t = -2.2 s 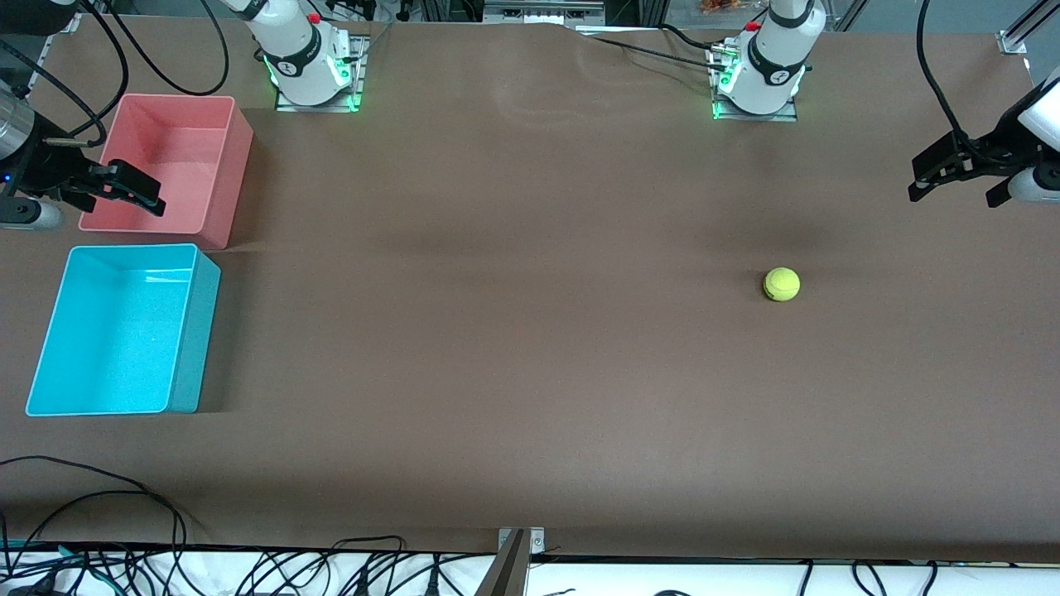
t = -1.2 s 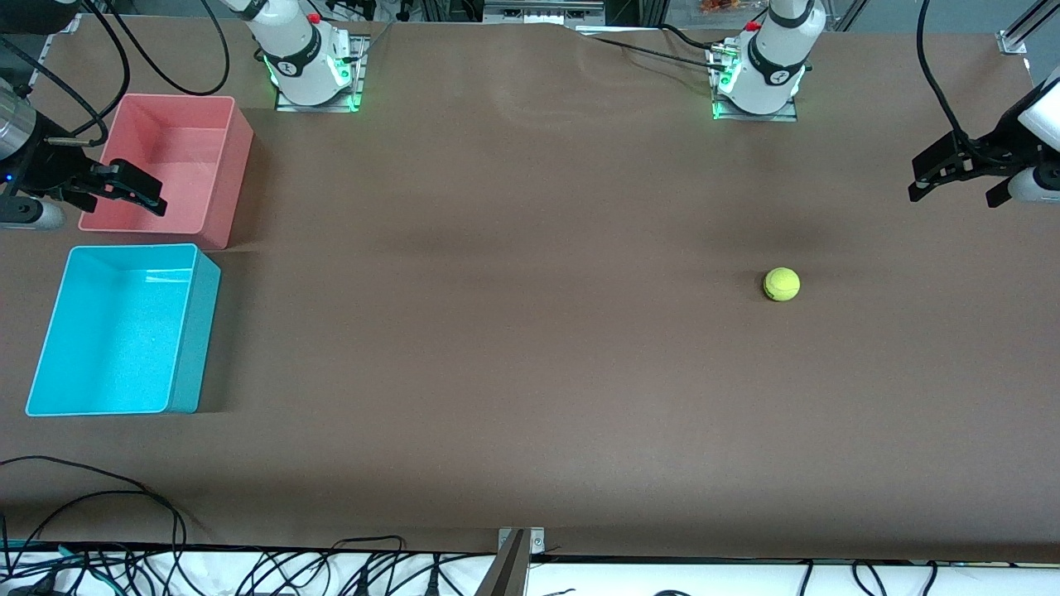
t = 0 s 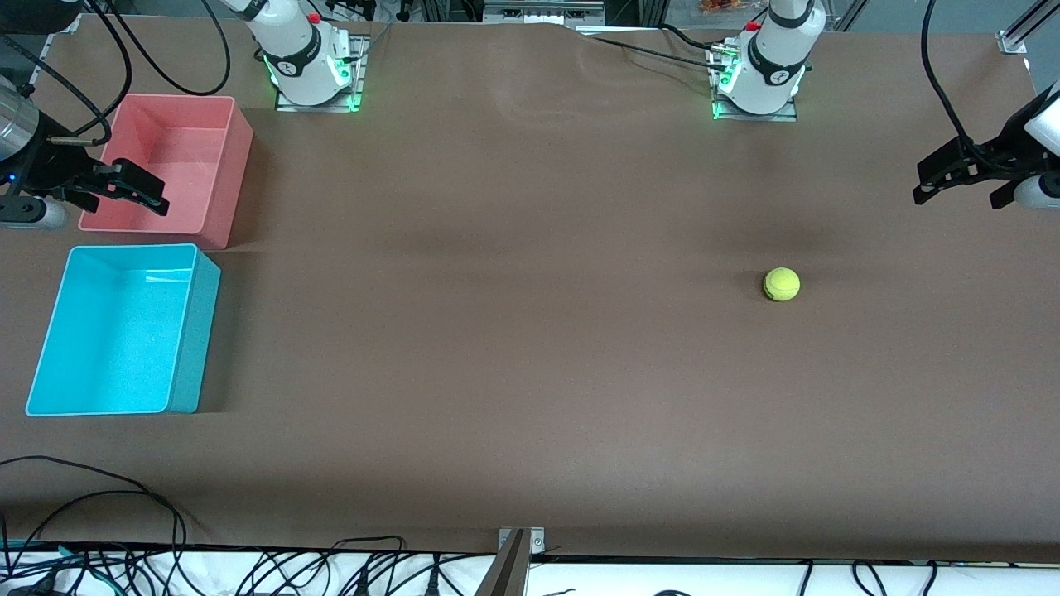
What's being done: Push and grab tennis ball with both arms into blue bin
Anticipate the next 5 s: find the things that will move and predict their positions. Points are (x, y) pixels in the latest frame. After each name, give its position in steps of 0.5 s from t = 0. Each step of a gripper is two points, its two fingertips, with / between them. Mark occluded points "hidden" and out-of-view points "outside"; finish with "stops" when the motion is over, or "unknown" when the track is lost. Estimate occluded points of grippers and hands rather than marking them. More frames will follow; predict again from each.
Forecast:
robot's left gripper: (918, 197)/(989, 201) (902, 222)/(965, 226) (882, 248)/(896, 250) (846, 261)/(846, 261) (835, 267)/(836, 268) (834, 284)/(834, 284) (829, 288)/(830, 288) (826, 291)/(826, 291) (822, 290)/(822, 290) stops

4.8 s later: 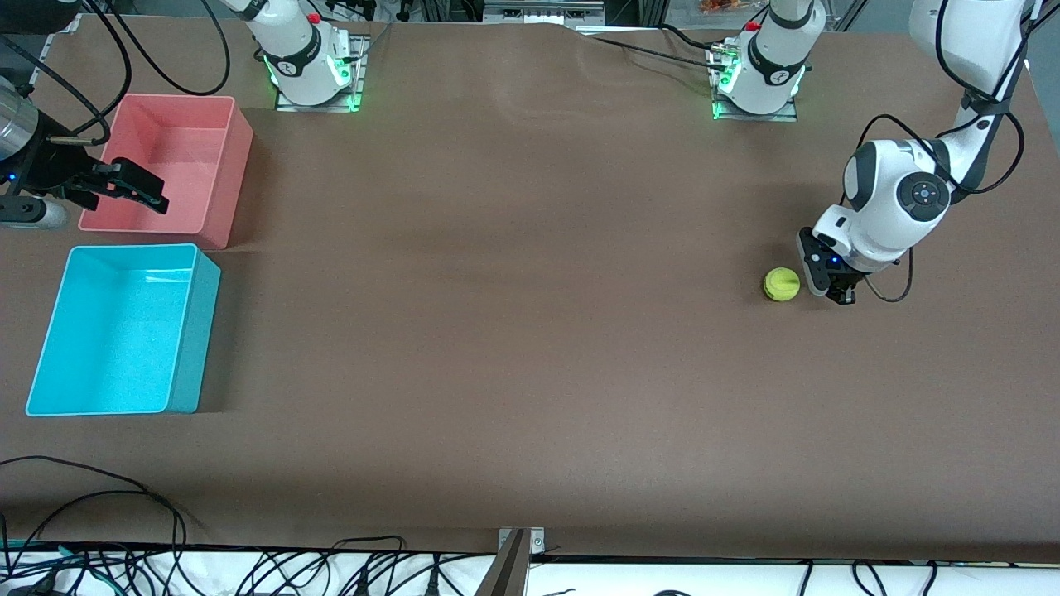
yellow tennis ball: (782, 285) (782, 285) (753, 281) (667, 260) (578, 238) (501, 219) (446, 207) (405, 201) (377, 197) stops
robot's left gripper: (820, 290)/(820, 291) (815, 292)/(816, 292) (788, 292)/(788, 293) (739, 288)/(739, 288) (744, 288)/(744, 289) (744, 288)/(744, 288) (744, 288)/(744, 288) (744, 288)/(744, 288) (757, 284)/(761, 292) (790, 241)/(815, 274) (833, 196)/(874, 235)
robot's right gripper: (99, 205)/(162, 208) (98, 205)/(162, 208) (97, 204)/(161, 207) (97, 204)/(161, 207) (99, 201)/(163, 204) (179, 169)/(236, 166) (264, 183)/(313, 176) (302, 183)/(347, 174) (317, 184)/(360, 174) (323, 187)/(364, 179) (338, 192)/(377, 183)

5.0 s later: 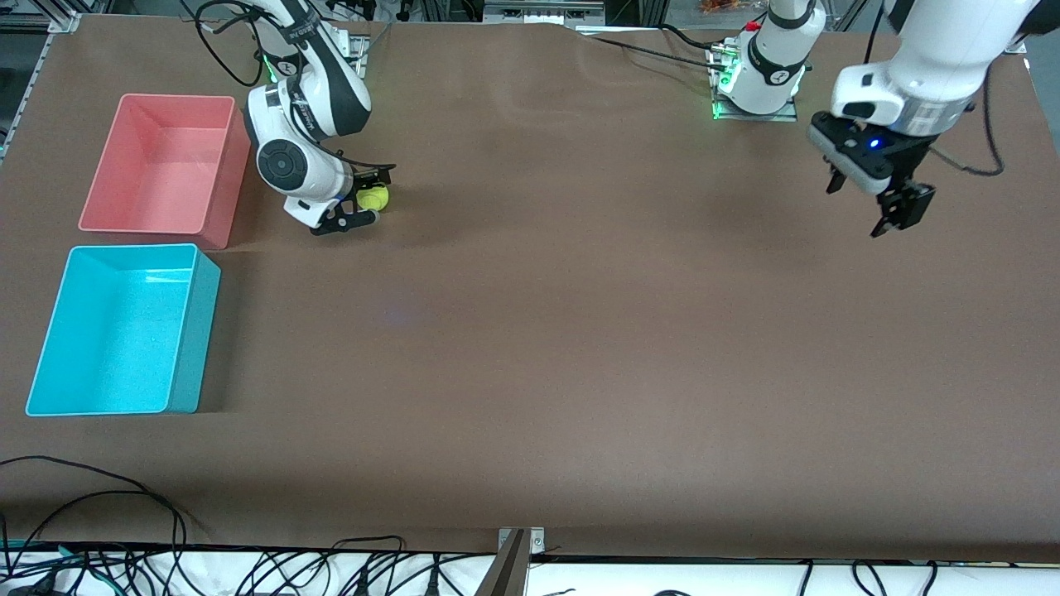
yellow tennis ball: (373, 195) (373, 197) (357, 202) (310, 213) (186, 240) (141, 269) (164, 278) (169, 286) stops
robot's left gripper: (835, 193)/(877, 233) (896, 152)/(959, 188) (894, 112)/(967, 128) (896, 119)/(966, 126) (903, 133)/(971, 138) (896, 160)/(963, 164) (906, 167)/(975, 171) (915, 166)/(984, 170) stops
robot's right gripper: (338, 192)/(378, 184) (354, 193)/(390, 184) (360, 194)/(386, 188) (296, 206)/(326, 200) (166, 236)/(199, 224) (124, 271)/(154, 256) (155, 279)/(179, 265) (136, 293)/(173, 271) (100, 292)/(137, 264) (84, 277)/(125, 247) (114, 250)/(164, 230)

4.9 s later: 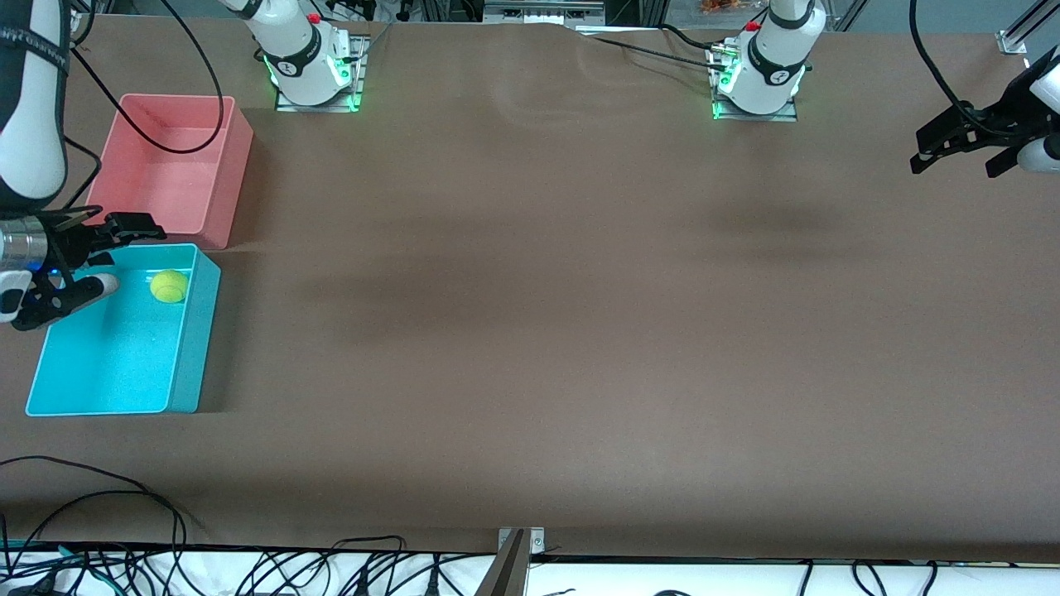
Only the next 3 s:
robot's right gripper: (113, 257)/(161, 233) (155, 226)/(213, 221) (113, 183)/(172, 183) (104, 195)/(166, 194) (105, 207)/(167, 206) stops

